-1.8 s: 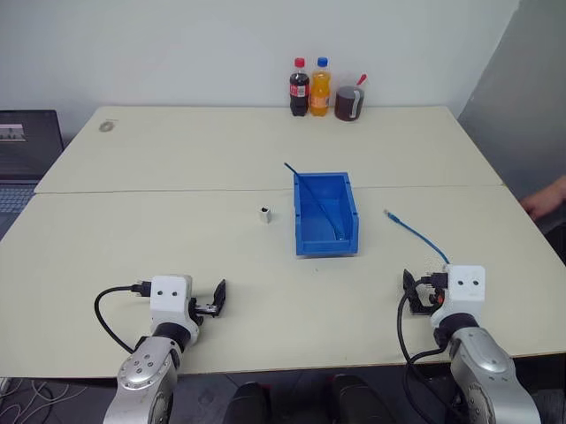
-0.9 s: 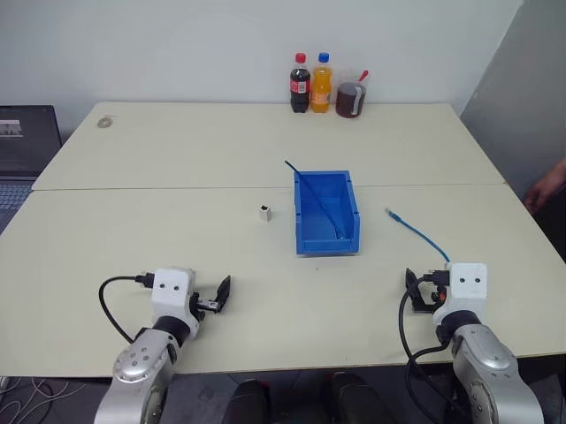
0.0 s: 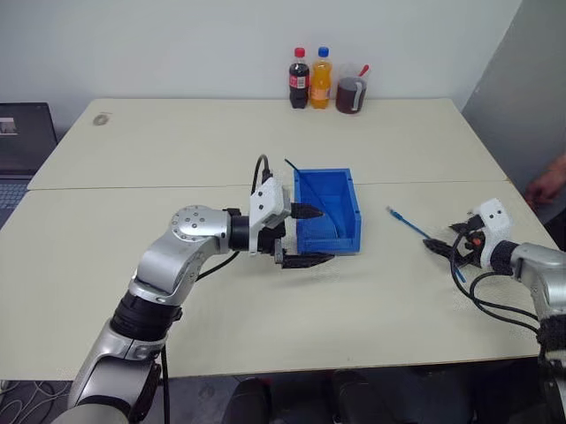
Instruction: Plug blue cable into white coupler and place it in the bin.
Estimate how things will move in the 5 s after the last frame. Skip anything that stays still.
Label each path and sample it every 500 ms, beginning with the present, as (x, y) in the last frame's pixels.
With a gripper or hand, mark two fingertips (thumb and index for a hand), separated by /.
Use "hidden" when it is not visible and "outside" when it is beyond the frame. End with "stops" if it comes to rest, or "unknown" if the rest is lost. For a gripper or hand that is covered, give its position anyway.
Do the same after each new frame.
blue ethernet cable: (428, 240) (428, 240) (425, 242) (427, 262) (362, 281) (318, 282) (321, 280) stops
white coupler: hidden hidden hidden (262, 213) (271, 210) stops
left gripper: (325, 213)/(335, 256) (325, 209)/(334, 253) (322, 210)/(332, 253) (260, 224)/(276, 263) (219, 298)/(249, 334) (201, 330)/(243, 350) (206, 305)/(245, 328) (227, 273)/(247, 308) (264, 266)/(267, 304) (276, 275)/(275, 290) (274, 281)/(275, 288)
right gripper: (423, 240)/(448, 226) (424, 238)/(436, 228) (419, 241)/(423, 238) (417, 259)/(420, 255) (358, 280)/(359, 276) (312, 281)/(314, 276) (318, 301)/(315, 274) (339, 299)/(340, 256) (350, 315)/(355, 271) (353, 313)/(363, 272) (354, 314)/(365, 274)
human hand: (526, 195)/(531, 208) (547, 226)/(553, 237) outside outside outside outside outside (547, 206)/(543, 215) (542, 206)/(540, 215) (541, 207)/(540, 217) (534, 203)/(535, 215)

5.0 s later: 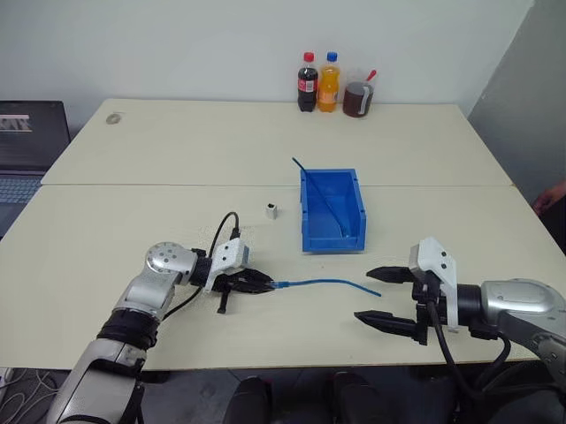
blue ethernet cable: (325, 282) (353, 244) (363, 237) (367, 228) (370, 223) (375, 220) (384, 216) (392, 215) (396, 216) stops
left gripper: (274, 281)/(275, 288) (294, 266)/(296, 274) (302, 271)/(304, 279) (306, 263)/(309, 271) (306, 257)/(310, 266) (287, 251)/(296, 272) (244, 224)/(268, 247) (240, 205)/(271, 220) (256, 202)/(286, 214) (267, 201)/(287, 210) (266, 209)/(279, 215)
right gripper: (354, 314)/(365, 274) (335, 280)/(348, 261) (313, 269)/(327, 261) (311, 261)/(320, 255) (310, 254)/(317, 250) (316, 249)/(322, 245) (325, 242)/(331, 238) (332, 239)/(337, 235) (334, 238)/(340, 235) stops
human hand: (534, 203)/(535, 215) (533, 202)/(534, 213) (532, 201)/(533, 211) (533, 202)/(535, 212) (533, 202)/(535, 212) (532, 202)/(536, 212) (536, 203)/(540, 214) (538, 202)/(542, 213) (539, 202)/(545, 214) (543, 204)/(548, 217) outside

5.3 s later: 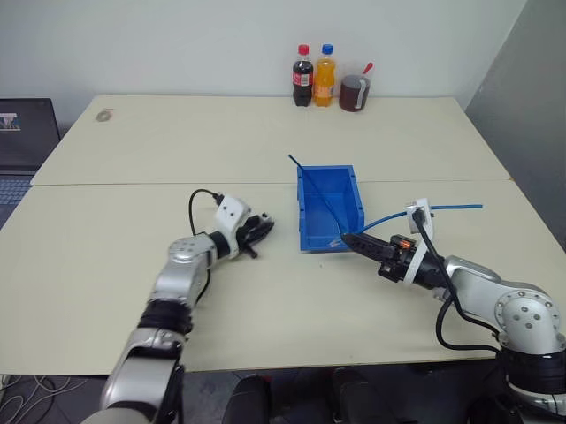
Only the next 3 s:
blue ethernet cable: (403, 215) (383, 211) (355, 217) (342, 225) (335, 228) (325, 231) (320, 225)
white coupler: (266, 221) (268, 273) (299, 281) (300, 284) (299, 283) (297, 281) (293, 280)
left gripper: (261, 216)/(274, 223) (269, 267)/(277, 281) (301, 275)/(307, 291) (302, 277)/(308, 294) (301, 277)/(307, 293) (298, 275)/(305, 290) (293, 273)/(300, 290)
right gripper: (341, 237)/(346, 233) (330, 257)/(333, 251) (311, 268)/(312, 260) (304, 276)/(304, 267) (300, 278)/(300, 270) (296, 276)/(295, 268) (291, 275)/(290, 266)

